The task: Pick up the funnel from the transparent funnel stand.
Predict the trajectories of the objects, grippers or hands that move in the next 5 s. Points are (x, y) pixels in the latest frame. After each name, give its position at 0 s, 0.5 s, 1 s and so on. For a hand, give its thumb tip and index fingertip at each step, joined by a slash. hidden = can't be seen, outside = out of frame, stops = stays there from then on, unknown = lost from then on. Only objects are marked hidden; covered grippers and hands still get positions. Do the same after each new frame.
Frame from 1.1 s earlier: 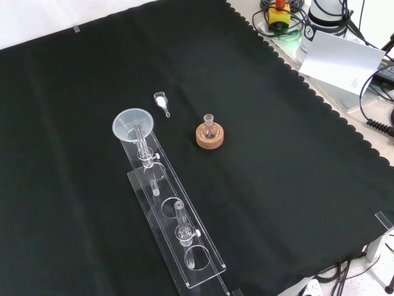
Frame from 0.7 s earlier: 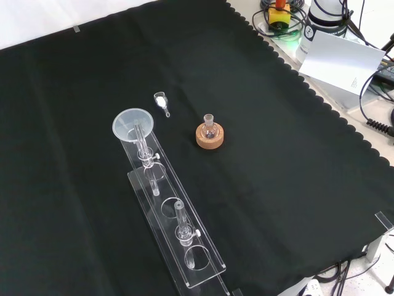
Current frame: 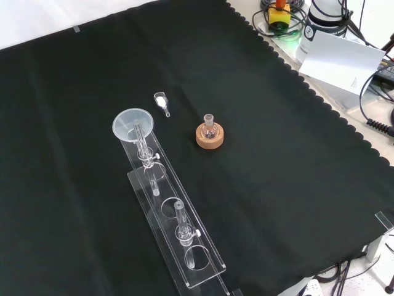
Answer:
white five-fingered robot hand: outside outside outside (134, 47)/(87, 44) (139, 64)/(89, 64) (145, 86)/(91, 89) (153, 100)/(95, 105) (161, 108)/(100, 115) (169, 117)/(105, 125) (167, 123)/(103, 129) (165, 126)/(102, 133)

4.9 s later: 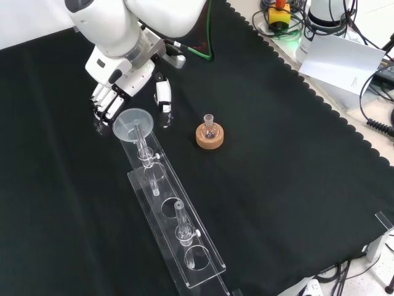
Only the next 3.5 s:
translucent plastic funnel: (133, 126) (133, 126) (133, 126) (133, 126) (132, 119) (132, 105) (139, 86) (154, 64)
white five-fingered robot hand: (165, 126)/(102, 133) (166, 129)/(102, 137) (163, 132)/(102, 140) (160, 134)/(102, 141) (156, 128)/(104, 133) (154, 116)/(103, 118) (159, 100)/(109, 98) (174, 79)/(123, 75)

